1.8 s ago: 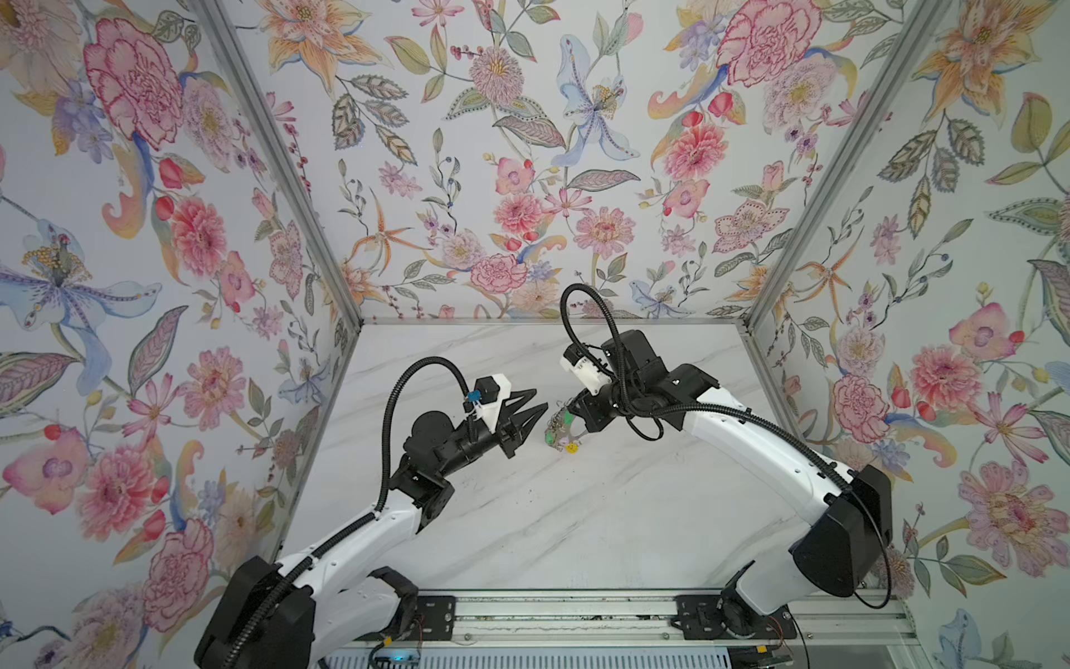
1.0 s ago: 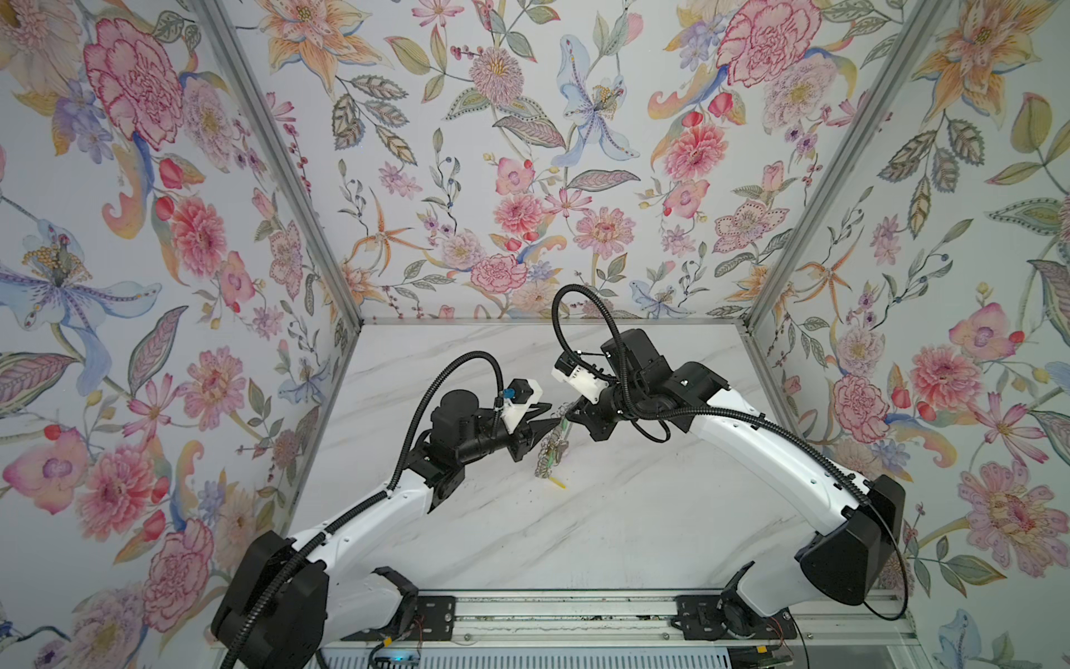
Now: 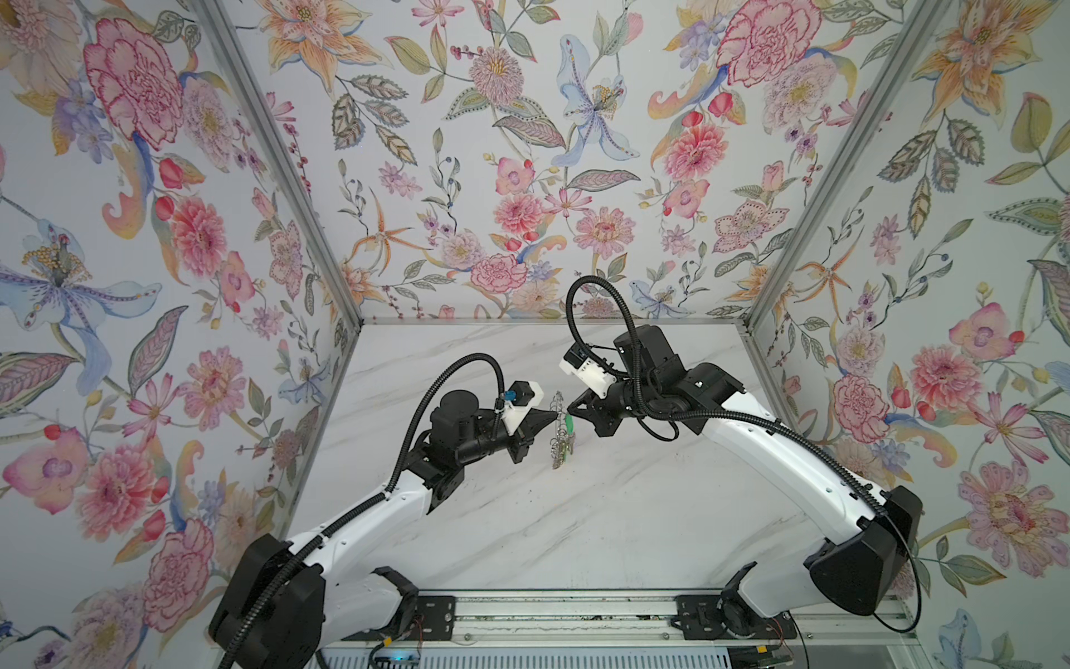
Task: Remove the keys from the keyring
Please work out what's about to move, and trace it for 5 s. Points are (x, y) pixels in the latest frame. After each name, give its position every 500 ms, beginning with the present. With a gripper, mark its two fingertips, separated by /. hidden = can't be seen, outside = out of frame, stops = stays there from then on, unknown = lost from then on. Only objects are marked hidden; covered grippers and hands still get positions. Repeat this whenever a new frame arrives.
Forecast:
large metal keyring with tagged keys: (560, 432) (549, 440) (538, 431) (537, 430) (540, 433) (544, 435) (541, 436) (549, 436) (545, 445) (554, 447) (554, 447)
robot's left gripper: (556, 416)/(557, 416) (541, 416)/(542, 416) (537, 410)/(537, 410) (539, 411)/(539, 411) (539, 411)/(539, 412) (538, 411)/(538, 411) (536, 410)/(536, 411) (535, 407)/(536, 407) (545, 403)/(557, 420) (553, 416)/(560, 430) (557, 421)/(560, 427)
robot's right gripper: (570, 410)/(570, 410) (578, 405)/(578, 405) (564, 409)/(567, 404) (548, 412)/(553, 405) (545, 410)/(549, 404) (545, 413)/(548, 409) (547, 413)/(547, 413) (559, 413)/(559, 413) (562, 421)/(562, 421) stops

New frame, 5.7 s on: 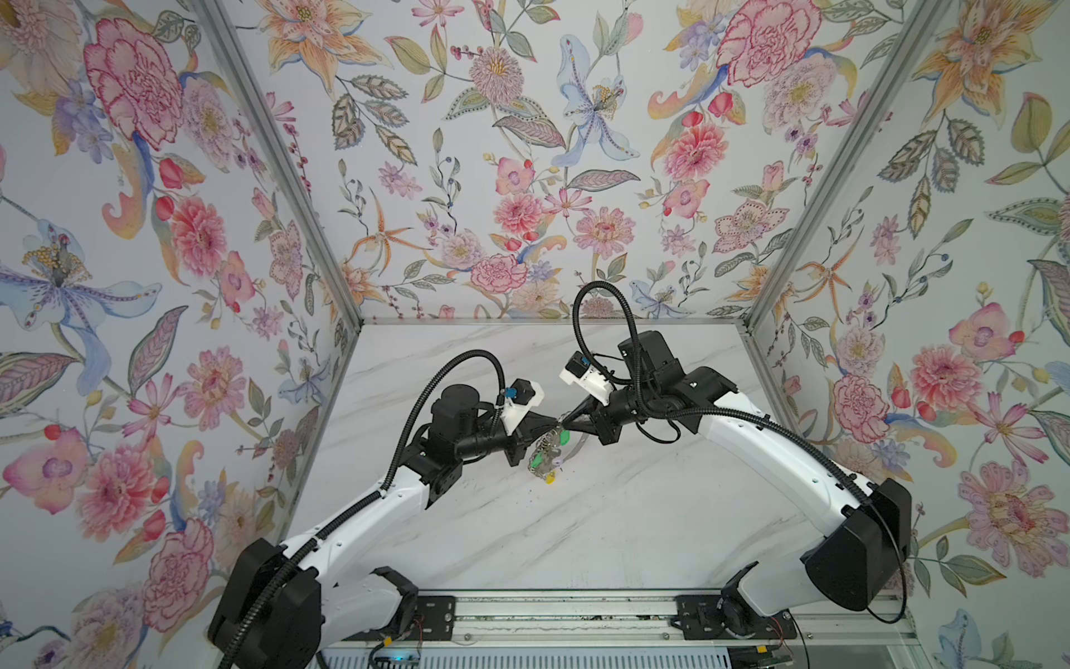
large metal keyring with tagged keys: (555, 447) (550, 437) (546, 432) (544, 429) (540, 424) (535, 422) (530, 418) stops
robot's left gripper: (556, 423)/(557, 424) (555, 420)/(555, 421) (553, 418)/(553, 418) (545, 415)/(545, 416) (536, 407)/(536, 407) (535, 402)/(535, 403) (532, 399)/(532, 399) (526, 390)/(527, 390) (529, 380)/(530, 381) (527, 389)/(529, 390) (534, 394)/(549, 405)
robot's right gripper: (565, 425)/(565, 425) (561, 421)/(563, 418) (562, 417)/(562, 417) (556, 418)/(556, 418) (548, 414)/(548, 414) (541, 415)/(541, 415) (536, 411)/(536, 411) (528, 401)/(528, 401) (529, 389)/(529, 389) (532, 394)/(532, 394) (546, 389)/(546, 389)

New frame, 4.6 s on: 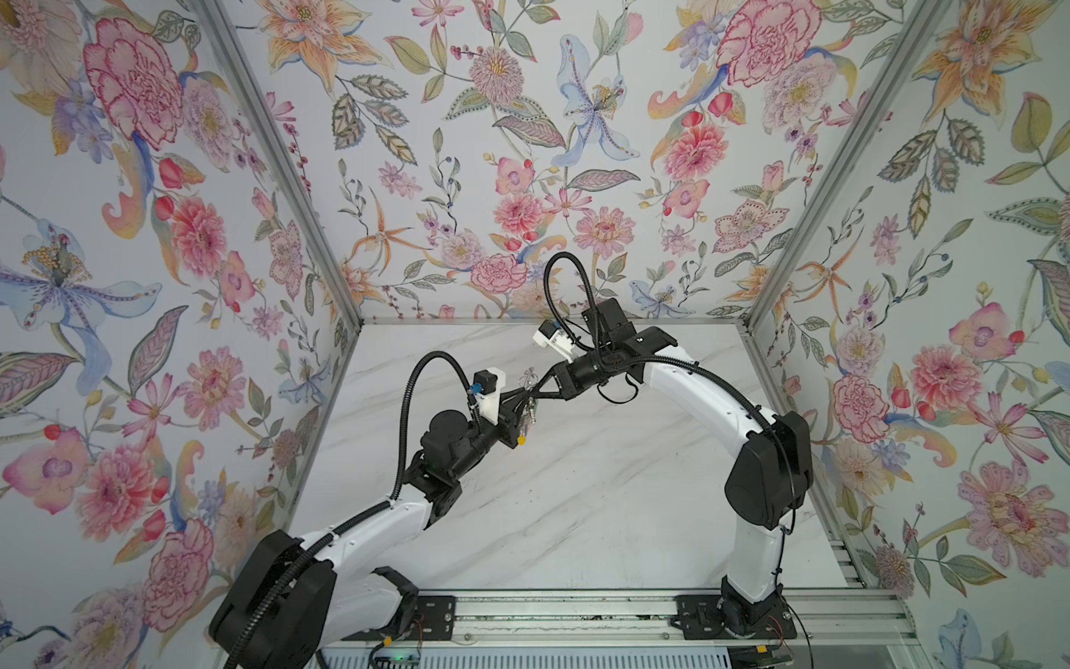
large metal keyring with tagged keys: (525, 408) (528, 412) (532, 416) (535, 420) (537, 429) (540, 425) (541, 424) (537, 430) (531, 449) stops
robot's left gripper: (527, 391)/(531, 394) (534, 394)/(549, 406) (525, 390)/(538, 401) (529, 401)/(538, 410) (530, 402)/(538, 410) (534, 407)/(534, 407) (536, 404)/(536, 405) (532, 403)/(532, 404) (526, 404)/(527, 405) (517, 401)/(525, 407) (524, 416)/(533, 424)
robot's right gripper: (533, 394)/(533, 394) (545, 390)/(545, 390) (543, 397)/(543, 397) (544, 397)/(544, 397) (538, 404)/(538, 404) (538, 402)/(538, 402) (545, 396)/(545, 396) (546, 394)/(546, 394) (540, 419)/(540, 419) stops

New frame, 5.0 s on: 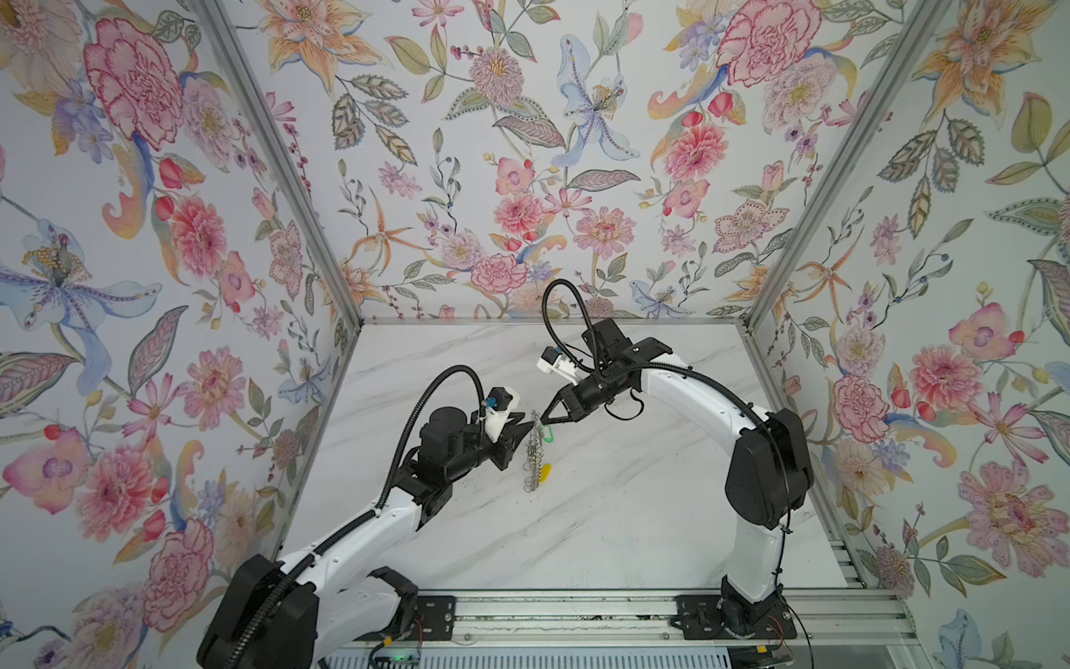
large metal keyring with tagged keys: (533, 452) (542, 448) (537, 448) (537, 440) (533, 438) (528, 438) (529, 438) (530, 438) (530, 438) (513, 433) (518, 426)

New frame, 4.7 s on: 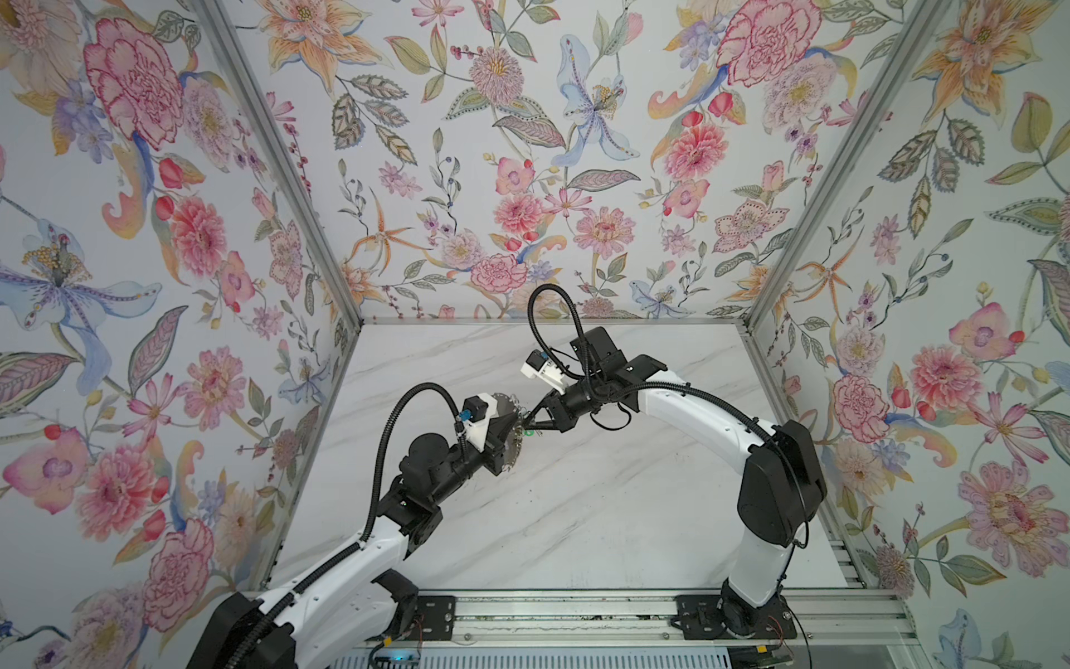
large metal keyring with tagged keys: (507, 432) (525, 423) (533, 425) (534, 429) (532, 441) (533, 438) (533, 439) (533, 443) (531, 439) stops
robot's left gripper: (517, 416)/(517, 416) (517, 410)/(517, 411) (526, 417)/(526, 418) (530, 415)/(530, 415) (530, 412)/(531, 412) (530, 412)/(530, 412) (529, 413)/(529, 413) (528, 412)/(528, 412) (528, 412)/(528, 412) (525, 410)/(526, 411) (505, 394)/(521, 406)
robot's right gripper: (524, 425)/(525, 425) (533, 425)/(537, 420) (538, 403)/(540, 395) (533, 403)/(534, 399) (532, 404)/(533, 400) (532, 402)/(532, 402) (526, 409)/(526, 408) (526, 410)/(526, 408) (526, 410)/(526, 408) (526, 407)/(526, 407) (536, 408)/(536, 408)

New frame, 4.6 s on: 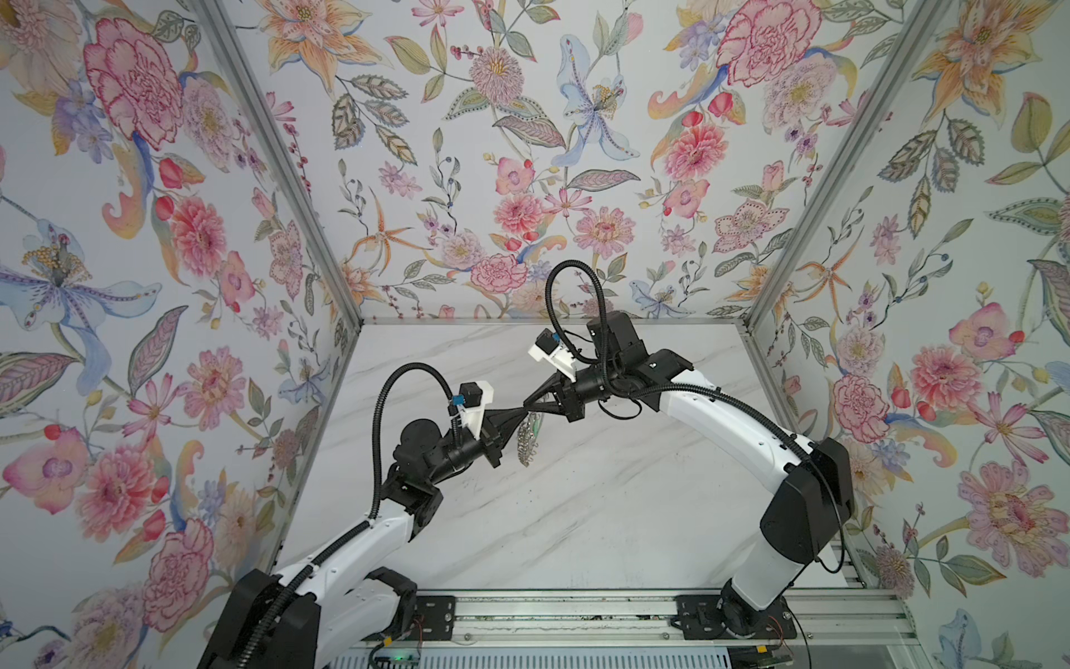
robot's left gripper: (525, 409)/(525, 410) (505, 398)/(521, 410) (525, 418)/(543, 432) (536, 408)/(556, 421) (533, 405)/(554, 417) (534, 406)/(555, 419) (532, 410)/(553, 423) (520, 404)/(541, 414) (518, 412)/(539, 422) stops
robot's right gripper: (526, 407)/(526, 407) (539, 407)/(539, 407) (544, 409)/(544, 409) (541, 411)/(541, 411) (540, 410)/(540, 410) (545, 413)/(545, 413) (553, 416)/(553, 416) (565, 426)/(565, 426) (582, 420)/(587, 419) (568, 413)/(576, 411) (566, 416)/(572, 415)

